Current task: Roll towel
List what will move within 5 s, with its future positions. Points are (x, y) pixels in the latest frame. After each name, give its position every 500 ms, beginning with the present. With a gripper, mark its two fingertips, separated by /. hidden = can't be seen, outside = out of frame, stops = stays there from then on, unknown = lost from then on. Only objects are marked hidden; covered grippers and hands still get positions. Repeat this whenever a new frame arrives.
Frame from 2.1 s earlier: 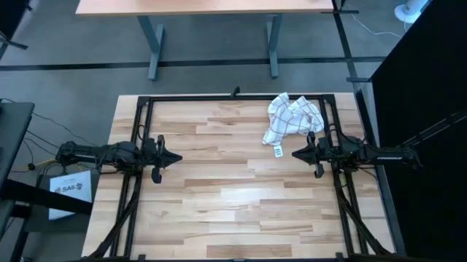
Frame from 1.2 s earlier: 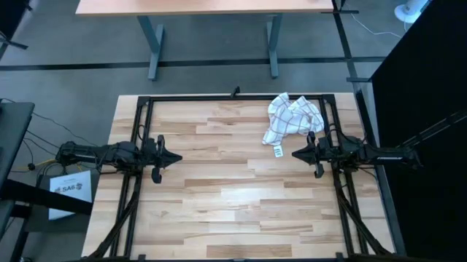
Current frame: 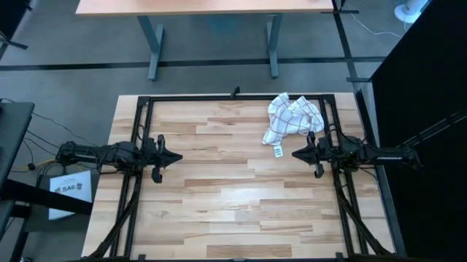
robot's left gripper: (182, 157)/(182, 157) (180, 141)/(180, 141) (177, 136)/(178, 136) stops
robot's right gripper: (292, 154)/(292, 154) (293, 150)/(293, 150) (308, 110)/(308, 109) (295, 78)/(296, 78) (282, 74)/(285, 72) (291, 84)/(295, 82) (288, 86)/(291, 84) (287, 95)/(290, 93) (284, 95)/(287, 94) (284, 95)/(286, 94) (285, 97)/(285, 97)

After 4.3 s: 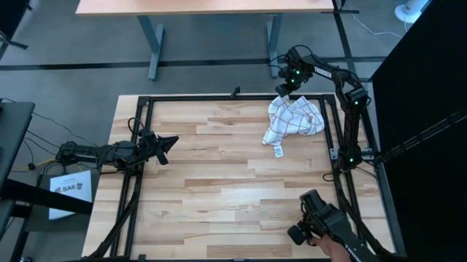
white checkered towel: (293, 119) (289, 119) (286, 119) (270, 126) (253, 135) (247, 136) (242, 138) (239, 145) stops
robot's left gripper: (178, 137)/(178, 137) (178, 137)/(178, 137) (179, 139)/(179, 139) (180, 143)/(180, 143) (180, 142)/(180, 142) (180, 140)/(180, 140) (188, 146)/(188, 146) (196, 147)/(196, 147) (200, 149)/(200, 149) (200, 156)/(200, 156) (199, 157)/(199, 157)
robot's right gripper: (283, 95)/(286, 93) (286, 95)/(286, 95) (280, 94)/(280, 94) (265, 97)/(265, 97) (248, 111)/(248, 111) (256, 96)/(256, 96) (261, 65)/(261, 65) (264, 63)/(264, 63) (267, 86)/(267, 86) (277, 103)/(280, 97) (283, 122)/(284, 116)

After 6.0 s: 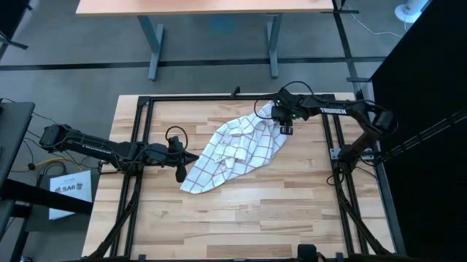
robot's left gripper: (199, 157)/(199, 157) (199, 157)/(199, 157) (199, 157)/(199, 157) (210, 149)/(211, 151) (216, 138)/(218, 144) (220, 140)/(222, 146) (221, 142)/(223, 147) (218, 147)/(218, 148) (219, 139)/(219, 139) stops
robot's right gripper: (280, 120)/(281, 114) (279, 121)/(280, 114) (286, 115)/(286, 115) (289, 109)/(289, 109) (284, 112)/(284, 112) stops

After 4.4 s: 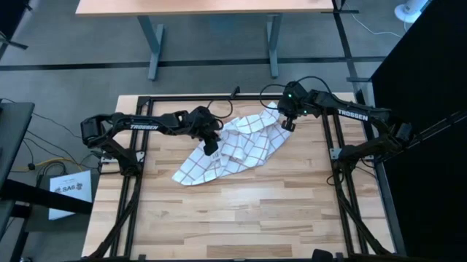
white checkered towel: (234, 146) (234, 146) (230, 139) (225, 132) (225, 132) (227, 136) (230, 140) (235, 140) stops
robot's left gripper: (220, 137)/(221, 139) (219, 139)/(220, 142) (210, 137)/(210, 137) (195, 129)/(195, 129) (190, 121)/(190, 121) (191, 129)/(191, 129) (196, 127)/(196, 130) (199, 136)/(200, 139) (220, 123)/(221, 125) (230, 121)/(230, 126) (231, 123)/(230, 128)
robot's right gripper: (284, 111)/(284, 111) (284, 111)/(284, 111) (285, 113)/(285, 113) (277, 101)/(277, 101) (281, 86)/(281, 86) (283, 87)/(283, 87) (285, 87)/(285, 87) (286, 86)/(286, 86) (285, 89)/(285, 89) stops

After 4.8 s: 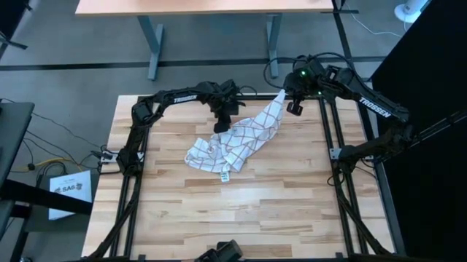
white checkered towel: (238, 140) (238, 140) (238, 140) (237, 140) (234, 135) (231, 131) (229, 111) (229, 96) (229, 83) (225, 74) (239, 76)
robot's left gripper: (231, 123)/(230, 128) (230, 126)/(229, 131) (229, 127)/(229, 129) (223, 127)/(223, 127) (212, 118)/(212, 118) (186, 117)/(186, 117) (180, 93)/(180, 93) (172, 76)/(172, 76) (151, 60)/(151, 60) (137, 39)/(137, 39) (132, 25)/(132, 26)
robot's right gripper: (287, 91)/(287, 91) (287, 91)/(287, 91) (287, 91)/(287, 91) (288, 90)/(288, 90) (291, 87)/(291, 87) (295, 80)/(295, 80) (298, 61)/(298, 61) (306, 47)/(306, 47) (310, 30)/(310, 30) (311, 12)/(311, 12) outside

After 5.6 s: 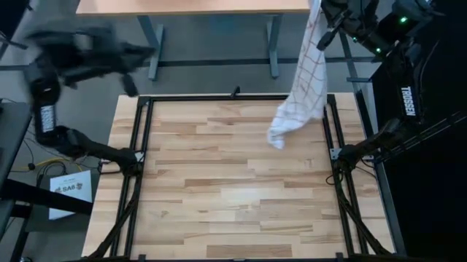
white checkered towel: (305, 86) (298, 88) (297, 88) (299, 88) (298, 90) (297, 92) (296, 92) (296, 92) (290, 90) (265, 82) (231, 73)
robot's left gripper: (159, 50)/(159, 50) (214, 89)/(214, 89) (233, 94)/(234, 97) (252, 62)/(253, 64) (266, 83)/(266, 90) (275, 85)/(274, 92) (277, 93)/(275, 98) (279, 100)/(277, 105) (249, 96)/(249, 96) (196, 56)/(196, 56) (163, 33)/(163, 33)
robot's right gripper: outside (310, 12)/(310, 12) (314, 15)/(314, 15) (313, 17)/(313, 17) (312, 22)/(312, 22) (306, 29)/(306, 29) (305, 29)/(305, 29) (305, 29)/(305, 29) (306, 30)/(306, 30) (307, 25)/(307, 25) (298, 2)/(298, 2)

